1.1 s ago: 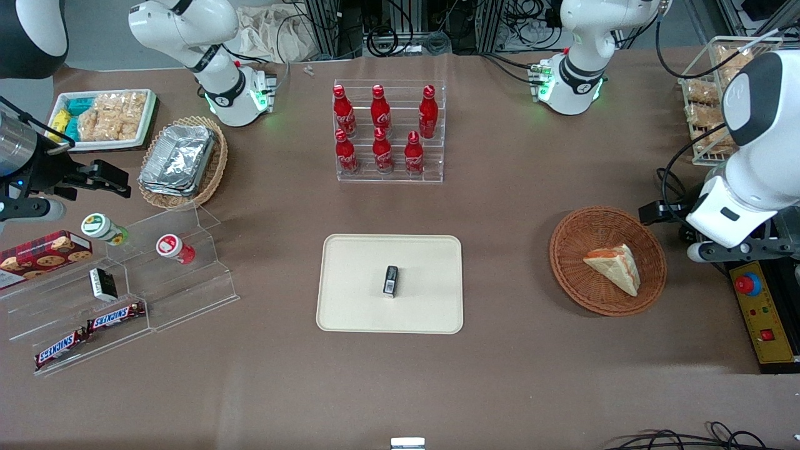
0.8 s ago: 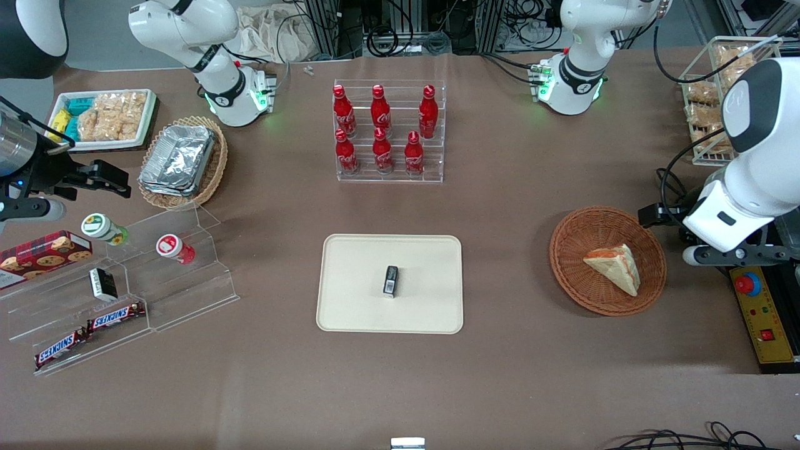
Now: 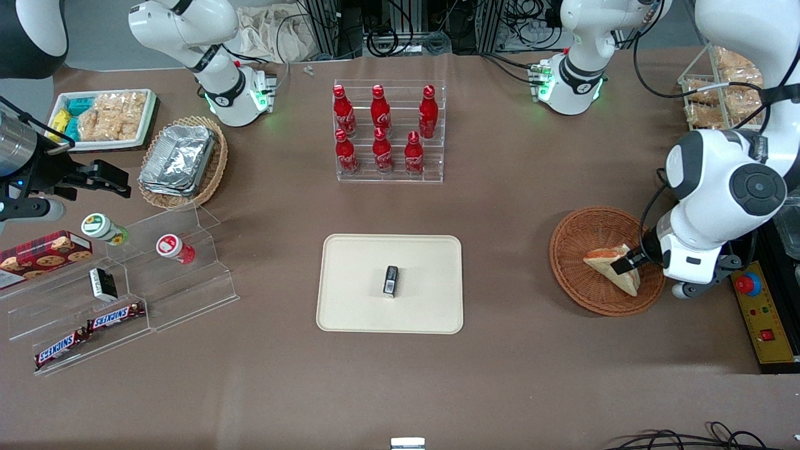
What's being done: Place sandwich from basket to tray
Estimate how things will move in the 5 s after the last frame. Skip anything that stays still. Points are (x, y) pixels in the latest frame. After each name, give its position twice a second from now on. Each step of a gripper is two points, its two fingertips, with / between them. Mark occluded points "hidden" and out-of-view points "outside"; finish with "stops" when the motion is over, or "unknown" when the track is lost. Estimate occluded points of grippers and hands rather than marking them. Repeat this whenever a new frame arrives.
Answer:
triangular sandwich: (615, 266) (615, 266) (615, 266) (621, 266) (627, 259) (601, 243) hidden hidden hidden (436, 285) (436, 285)
gripper: (621, 272)/(652, 252) (626, 276)/(647, 251) (615, 270)/(633, 245) (616, 270)/(625, 256) (640, 258)/(644, 251) (572, 241)/(580, 236) (467, 258)/(476, 257) (437, 278)/(445, 278) (425, 282)/(452, 280) (447, 280)/(484, 274) (541, 261)/(585, 249)

